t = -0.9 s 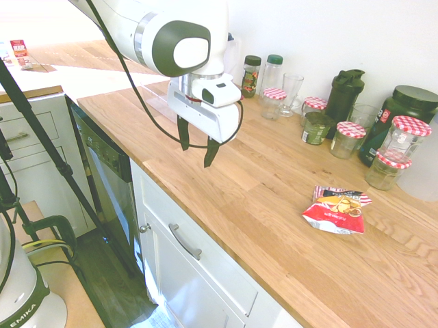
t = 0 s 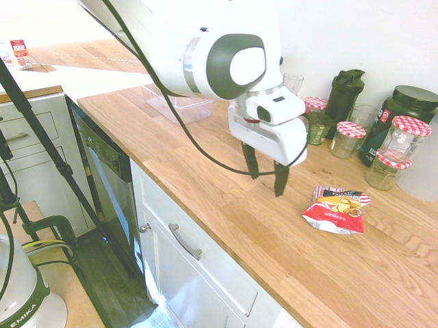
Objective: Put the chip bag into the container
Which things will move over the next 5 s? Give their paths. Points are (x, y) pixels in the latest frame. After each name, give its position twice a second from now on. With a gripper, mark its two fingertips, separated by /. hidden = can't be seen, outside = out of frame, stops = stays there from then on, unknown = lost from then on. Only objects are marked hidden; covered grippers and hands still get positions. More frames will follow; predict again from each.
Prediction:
red and white chip bag: (336, 210) (336, 210) (336, 210) (336, 210) (339, 211) (334, 197) (270, 129) (224, 85) (196, 81) (186, 90) (181, 92)
gripper: (277, 192)/(255, 175) (332, 212)/(306, 194) (331, 215)/(305, 199) (327, 215)/(309, 203) (322, 218)/(313, 212) (315, 193)/(315, 193) (260, 113)/(260, 113) (209, 64)/(209, 64) (179, 69)/(179, 69) (169, 76)/(169, 76) (165, 64)/(165, 64)

